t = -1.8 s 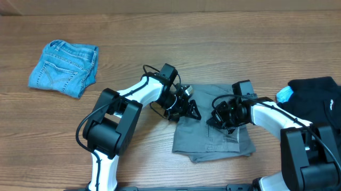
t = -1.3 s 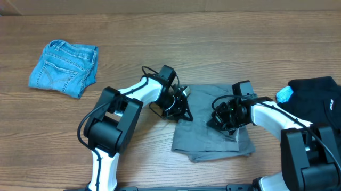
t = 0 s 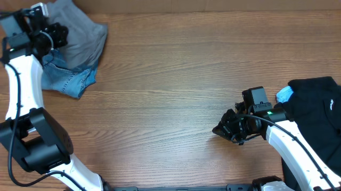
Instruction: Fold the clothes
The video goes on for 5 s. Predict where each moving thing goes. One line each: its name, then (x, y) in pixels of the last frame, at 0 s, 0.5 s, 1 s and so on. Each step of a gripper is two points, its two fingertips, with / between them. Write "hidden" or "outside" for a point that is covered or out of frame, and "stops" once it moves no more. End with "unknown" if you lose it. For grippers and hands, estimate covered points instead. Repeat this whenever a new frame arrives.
folded gray shorts: (74, 35) (73, 42) (72, 49) (71, 54) (70, 56) (68, 58) stops
robot's left gripper: (66, 30)/(66, 30) (56, 64)/(66, 58) (50, 74)/(51, 73) (75, 67)/(75, 67) (56, 58)/(58, 58) (62, 83)/(67, 80) (44, 62)/(49, 59) (39, 81)/(42, 79) (78, 54)/(82, 53) (94, 71)/(99, 70) (73, 79)/(111, 84)
robot's right gripper: (213, 131)/(213, 131) (214, 134)/(214, 134) (214, 134)/(214, 134) (214, 134)/(214, 134) (214, 134)/(214, 134) (214, 134)/(214, 134) (214, 134)/(214, 134) (214, 133)/(214, 133) (214, 134)/(214, 134) (216, 132)/(216, 133) (225, 81)/(246, 79)

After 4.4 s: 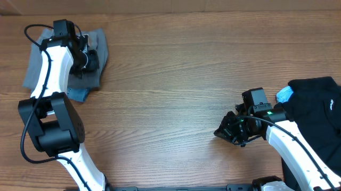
robot's left gripper: (93, 69)/(96, 68) (74, 62)/(111, 67) (78, 89)/(114, 93) (81, 86)/(115, 89) (84, 84)/(117, 86) (85, 83)/(117, 85) (85, 83)/(117, 85) (85, 83)/(117, 85) (85, 61)/(120, 66) (100, 75)/(133, 88) (106, 112)/(135, 123)
robot's right gripper: (215, 134)/(215, 134) (222, 84)/(232, 85) (238, 90)/(265, 86) (239, 94)/(267, 89) (234, 104)/(264, 90) (224, 125)/(250, 111) (222, 125)/(247, 112) stops

